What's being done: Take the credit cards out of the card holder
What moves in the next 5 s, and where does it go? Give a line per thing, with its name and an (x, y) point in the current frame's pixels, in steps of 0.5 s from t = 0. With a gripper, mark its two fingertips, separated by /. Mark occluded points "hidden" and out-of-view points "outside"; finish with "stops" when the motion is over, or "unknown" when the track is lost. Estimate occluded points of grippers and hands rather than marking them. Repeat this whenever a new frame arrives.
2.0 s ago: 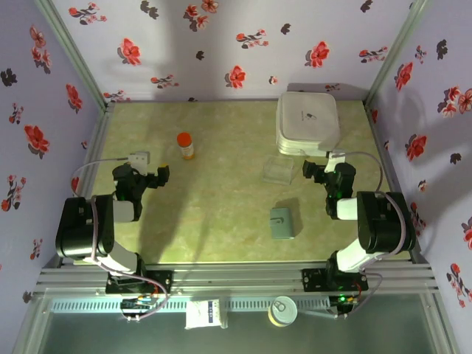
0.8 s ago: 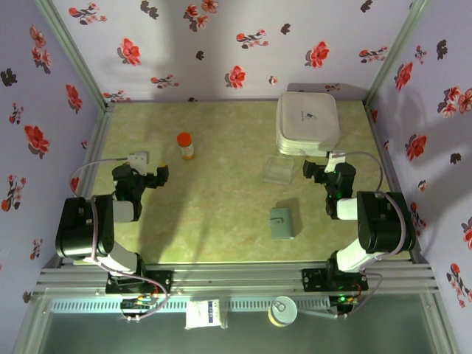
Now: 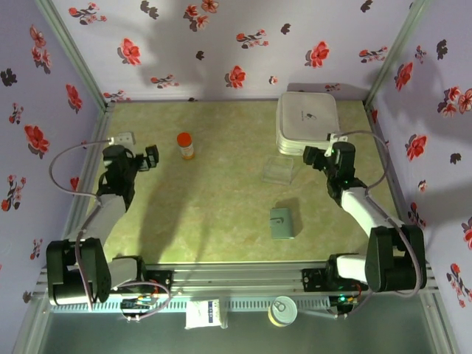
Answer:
clear plastic tray: (279, 170) (279, 170) (279, 170) (279, 170) (278, 168) (265, 157) (246, 144) (244, 147) stops
robot's left gripper: (124, 151)/(151, 147) (129, 149)/(155, 143) (130, 159)/(156, 153) stops
robot's right gripper: (310, 149)/(331, 152) (295, 162)/(306, 165) (289, 171)/(295, 173) (290, 172)/(293, 173) (291, 172)/(292, 172) (272, 159)/(272, 159) (254, 148)/(254, 148) (255, 151)/(256, 151) (254, 152)/(257, 152) (256, 147)/(261, 147) (267, 174)/(277, 174)

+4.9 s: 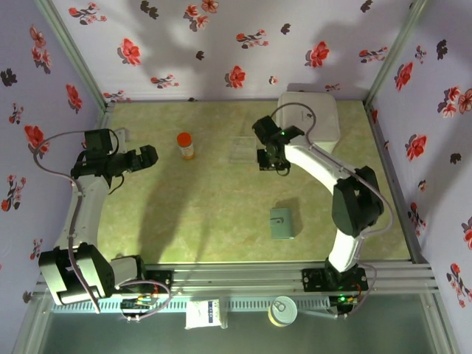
green card holder: (282, 223) (282, 223) (282, 223) (278, 220) (261, 200) (252, 191) (251, 192) (247, 194) stops
robot's right gripper: (265, 166)/(274, 166) (269, 206)/(289, 204) (268, 222)/(292, 221) (268, 222)/(288, 220) (248, 198)/(264, 195) (240, 186)/(262, 182) (235, 185)/(256, 181) (214, 193)/(235, 187) (223, 218)/(244, 209) (241, 214)/(265, 208) (235, 193)/(259, 198)

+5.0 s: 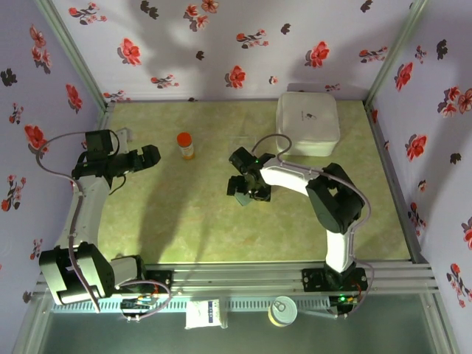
green card holder: (246, 192) (243, 183) (241, 182) (236, 184) (235, 187) (235, 191) stops
robot's left gripper: (133, 162)/(156, 154) (133, 162)/(156, 154) (133, 162)/(156, 154) (133, 162)/(156, 154) (141, 164)/(163, 156) (165, 169)/(187, 163) (175, 182)/(195, 173) (194, 183)/(204, 178) (217, 189)/(217, 189) (219, 188)/(219, 188) (228, 192)/(228, 192)
robot's right gripper: (235, 193)/(259, 198) (229, 183)/(253, 187) (230, 178)/(253, 181) (225, 181)/(245, 181) (229, 190)/(251, 189) (233, 194)/(253, 193) (227, 196)/(247, 196) (224, 189)/(244, 188) (231, 190)/(240, 189) (232, 193)/(240, 192) (237, 192)/(237, 192)

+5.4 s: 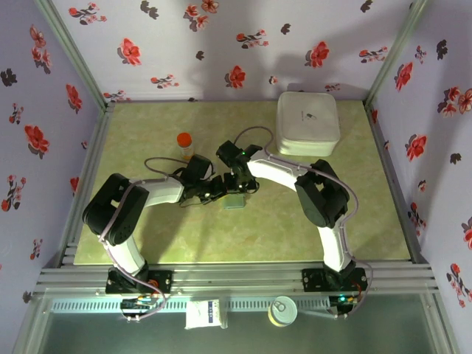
robot's right gripper: (236, 192)/(237, 192) (238, 192)/(239, 192) (242, 191)/(242, 191) (247, 192)/(247, 192) (235, 191)/(235, 191) (235, 193)/(235, 193) (239, 192)/(239, 192) (250, 192)/(250, 192) (234, 190)/(241, 190) (238, 190)/(245, 191) (230, 186)/(238, 187)

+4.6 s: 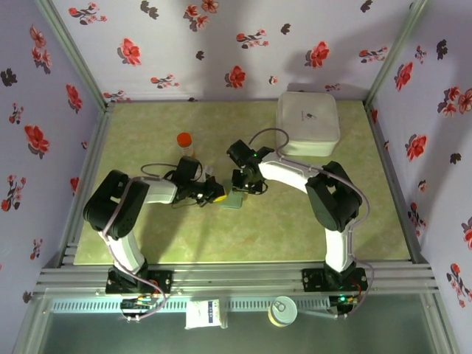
robot's right gripper: (238, 190)/(245, 191) (230, 188)/(239, 189) (232, 191)/(239, 191) (236, 191)/(236, 191) (230, 192)/(230, 192) (229, 193)/(233, 192) (231, 194)/(235, 194) (234, 194)/(234, 194) (234, 194)/(234, 194) (234, 194)/(235, 194) (242, 192)/(242, 192)

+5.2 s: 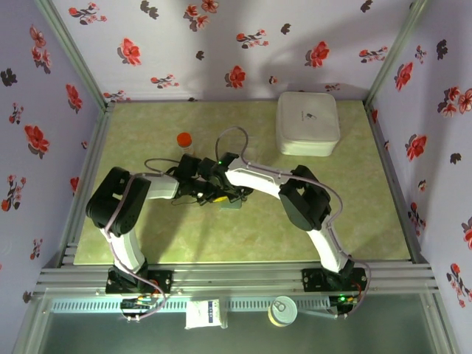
green card holder: (231, 195) (231, 195) (231, 195) (233, 194) (237, 194) (240, 194) (241, 195) (230, 197) (235, 196) stops
robot's left gripper: (226, 198)/(226, 198) (226, 197)/(226, 197) (226, 195)/(227, 194) (227, 192)/(228, 191) (225, 186)/(226, 185) (215, 173)/(216, 173) (213, 172)/(214, 171) (213, 177)/(215, 176) (218, 186)/(218, 186) (219, 191)/(219, 191) (218, 193)/(218, 193)
robot's right gripper: (248, 191)/(248, 191) (249, 192)/(251, 191) (242, 192)/(248, 192) (243, 193)/(246, 193) (248, 191)/(248, 191) (252, 185)/(253, 185) (247, 183)/(248, 183) (240, 180)/(241, 181) (259, 185)/(259, 185) (264, 194)/(265, 194) (261, 195)/(261, 195)

